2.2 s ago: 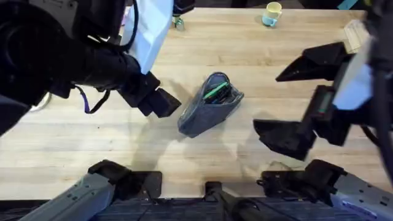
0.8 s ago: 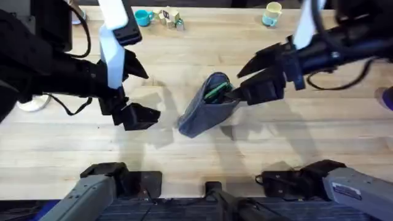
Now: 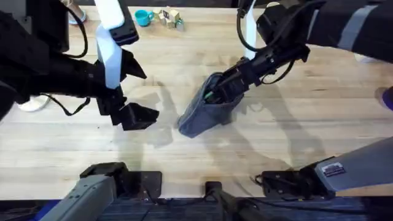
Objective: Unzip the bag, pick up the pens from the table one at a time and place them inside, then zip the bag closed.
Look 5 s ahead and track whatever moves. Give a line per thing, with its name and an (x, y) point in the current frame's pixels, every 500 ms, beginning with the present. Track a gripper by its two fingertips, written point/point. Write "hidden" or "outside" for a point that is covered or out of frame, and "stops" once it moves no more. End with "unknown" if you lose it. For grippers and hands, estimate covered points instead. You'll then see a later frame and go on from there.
robot's left gripper: (147, 78)/(159, 109) (147, 78)/(159, 109) (147, 78)/(159, 109) (147, 77)/(159, 109) (147, 77)/(159, 109) (147, 77)/(159, 109) (147, 77)/(159, 109) (147, 77)/(159, 108) (151, 82)/(161, 115) (165, 93)/(170, 127) (166, 92)/(170, 126)
robot's right gripper: (208, 97)/(212, 88) (198, 108)/(202, 95) (192, 113)/(197, 100) (189, 116)/(194, 104) (193, 115)/(197, 107) (198, 112)/(201, 101) (205, 113)/(209, 96) (226, 108)/(237, 82) (252, 113)/(272, 80) (245, 125)/(263, 88) (222, 135)/(233, 98)

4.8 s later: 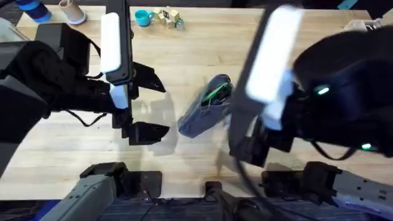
robot's left gripper: (166, 92)/(170, 126) (166, 92)/(170, 126) (166, 92)/(170, 126) (166, 93)/(170, 127) (166, 93)/(170, 127) (166, 93)/(170, 127) (166, 93)/(170, 127) (166, 93)/(170, 127) (170, 93)/(174, 127) (172, 97)/(175, 130) (172, 96)/(176, 128)
robot's right gripper: (228, 132)/(242, 93) (210, 132)/(221, 98) (204, 127)/(215, 93) (197, 125)/(208, 92) (197, 125)/(207, 93) (199, 114)/(203, 102) (199, 107)/(199, 107) (199, 105)/(199, 105) (204, 97)/(204, 97) (208, 92)/(208, 92) (203, 129)/(223, 101)

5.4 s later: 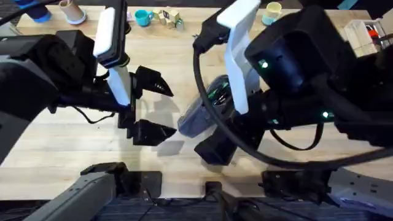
robot's right gripper: (198, 140)/(219, 111) (196, 126)/(226, 109) (193, 125)/(224, 110) (189, 125)/(216, 112) (193, 115)/(213, 107) (206, 105)/(207, 104) (207, 104)/(207, 104) (204, 92)/(204, 92) (203, 90)/(204, 90) (208, 114)/(241, 99) (204, 128)/(234, 110)

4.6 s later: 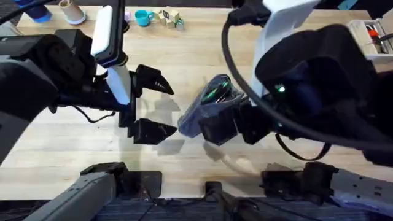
gray zippered pencil bag: (209, 107) (209, 107) (209, 107) (209, 107) (209, 106) (209, 105) (208, 104) (205, 100) (203, 97) stops
robot's left gripper: (174, 94)/(177, 126) (172, 100)/(175, 132) (161, 99)/(166, 132) (161, 99)/(166, 132) (161, 99)/(166, 132) (161, 99)/(166, 132) (161, 99)/(166, 132) (161, 99)/(166, 132) (161, 101)/(166, 132) (161, 91)/(168, 119) (171, 88)/(177, 114)
robot's right gripper: (208, 118)/(240, 102) (203, 129)/(233, 111) (193, 127)/(223, 110) (188, 122)/(214, 107) (192, 117)/(208, 109) (194, 109)/(204, 104) (200, 105)/(200, 105) (194, 95)/(194, 95) (192, 92)/(192, 92) stops

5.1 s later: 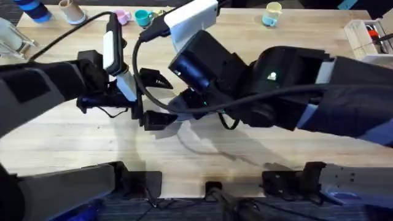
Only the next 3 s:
robot's left gripper: (173, 88)/(178, 114) (179, 99)/(179, 100) (179, 100)/(179, 100) (179, 99)/(179, 99) (180, 99)/(180, 99) (180, 99)/(180, 99) (177, 88)/(182, 110)
robot's right gripper: (191, 92)/(191, 92) (191, 92)/(191, 92) (208, 89)/(208, 89) (240, 78)/(240, 78) (252, 92)/(252, 92) (250, 81)/(279, 81) (244, 63)/(276, 62)

